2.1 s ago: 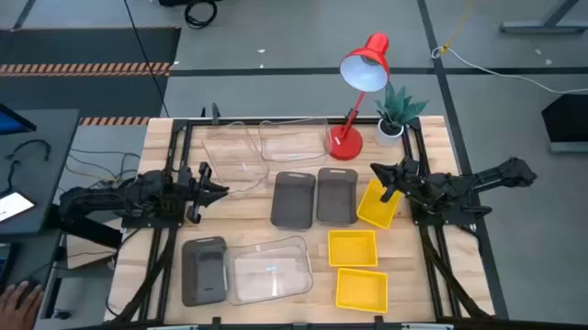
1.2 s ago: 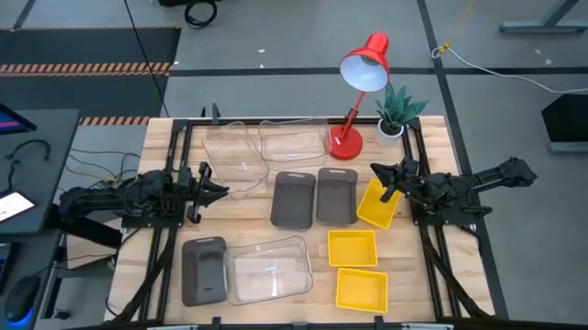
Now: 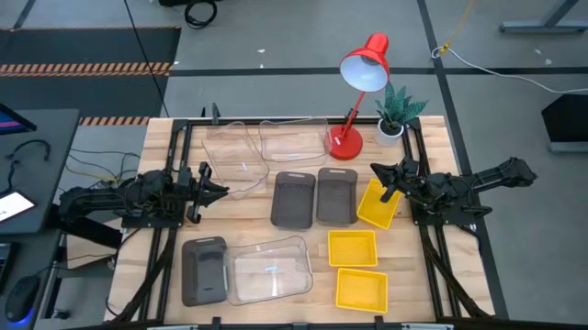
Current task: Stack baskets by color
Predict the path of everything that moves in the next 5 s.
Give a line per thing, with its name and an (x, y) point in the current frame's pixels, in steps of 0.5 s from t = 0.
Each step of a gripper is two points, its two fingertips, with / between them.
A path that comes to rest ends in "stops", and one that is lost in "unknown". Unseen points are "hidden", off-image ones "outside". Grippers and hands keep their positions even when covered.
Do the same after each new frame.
grey plastic basket: (204, 271) (204, 271) (204, 271) (204, 271) (204, 271) (204, 271) (204, 271) (204, 270) (196, 265) (200, 242) (222, 218)
robot's left gripper: (228, 190)/(228, 193) (228, 192)/(228, 194) (232, 213)/(231, 215) (222, 231)/(220, 238) (197, 234)/(197, 240) (196, 232)/(196, 243) (200, 233)/(200, 243) (205, 237)/(205, 242) (198, 236)/(198, 237) (200, 208)/(200, 208) (213, 176)/(213, 176)

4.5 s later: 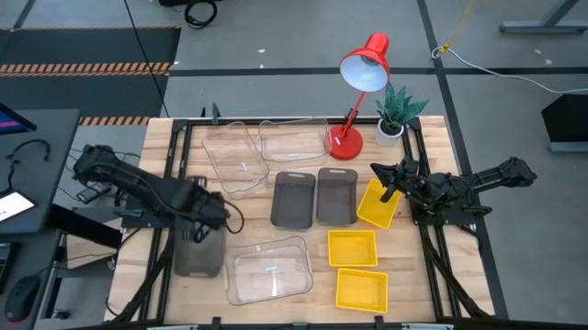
grey plastic basket: (200, 242) (222, 218) (251, 203) (279, 201) (285, 199) (287, 202) (286, 210) (287, 210) (284, 212) stops
grey plastic basket: (293, 200) (293, 200) (293, 200) (293, 200) (293, 201) (289, 205) (286, 212) (286, 212) (283, 214) stops
robot's left gripper: (200, 208)/(200, 208) (213, 176)/(213, 176) (243, 168)/(243, 169) (272, 171)/(272, 171) (282, 163)/(282, 164) (286, 173)/(286, 173) (285, 179)/(284, 183) (287, 175)/(286, 185) (287, 183)/(287, 184) stops

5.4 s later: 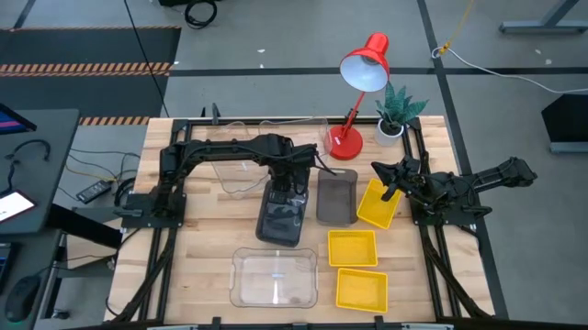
robot's left gripper: (287, 181)/(286, 188) (286, 185)/(286, 185) (286, 185)/(286, 185) (286, 185)/(286, 185) (288, 176)/(288, 185) (316, 189)/(315, 200) (329, 214)/(328, 223) (331, 219)/(329, 228) (333, 216)/(331, 224) (329, 212)/(328, 220) (327, 215)/(326, 216)

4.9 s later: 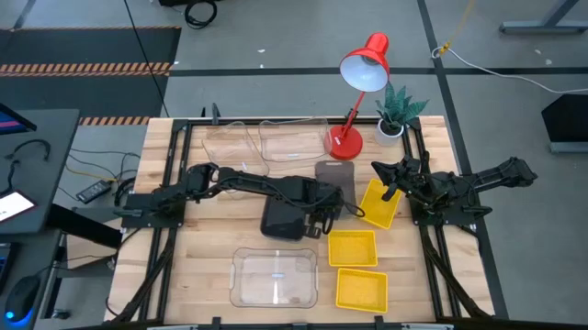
grey plastic basket: (334, 190) (341, 178) (322, 177) (304, 186) (287, 198) (283, 209) (282, 214) stops
robot's left gripper: (327, 215)/(327, 216) (325, 205)/(325, 206) (306, 209)/(306, 209) (285, 216)/(285, 216) (269, 228)/(269, 228) (268, 240)/(267, 241) (269, 235)/(267, 243) (273, 220)/(270, 231) (270, 208)/(268, 216) (263, 202)/(262, 209) (256, 211)/(255, 219)
robot's right gripper: (372, 163)/(373, 162) (372, 163)/(372, 162) (372, 163)/(373, 162) (372, 163)/(373, 162) (372, 163)/(372, 162) (372, 163)/(372, 162) (372, 163)/(372, 162) (372, 163)/(372, 162) (373, 161)/(373, 161) (373, 165)/(373, 164) (367, 174)/(367, 174)

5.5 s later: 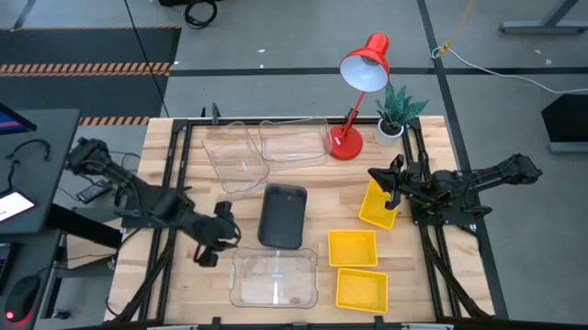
clear plastic basket: (274, 278) (274, 278) (274, 278) (274, 278) (274, 278) (275, 278) (278, 278) (283, 275) (286, 264) (279, 227) (258, 173)
robot's left gripper: (240, 238)/(238, 246) (226, 246)/(222, 254) (228, 260)/(221, 264) (235, 267)/(226, 271) (239, 280)/(230, 281) (239, 281)/(234, 281) (240, 282)/(239, 282) (241, 284)/(241, 284) (243, 286)/(242, 287) (244, 265)/(244, 265) (241, 209)/(240, 209)

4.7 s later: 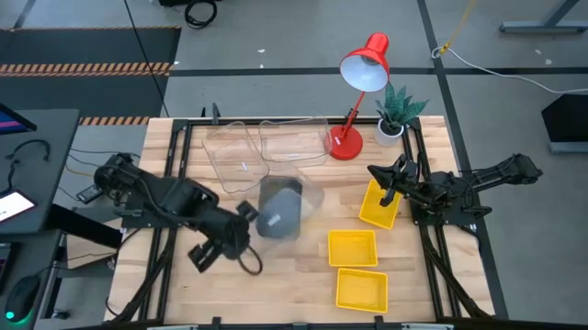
clear plastic basket: (277, 213) (247, 158) (228, 149) (228, 150) (227, 154) (227, 157) (227, 158) (228, 159) stops
robot's left gripper: (241, 245)/(241, 245) (241, 189)/(241, 190) (239, 177)/(240, 178) (245, 177)/(246, 178) (241, 184)/(242, 188) (237, 176)/(241, 190) (233, 181)/(237, 191) (241, 176)/(242, 187) (263, 150)/(260, 160) (282, 148)/(281, 158) (297, 145)/(298, 157)

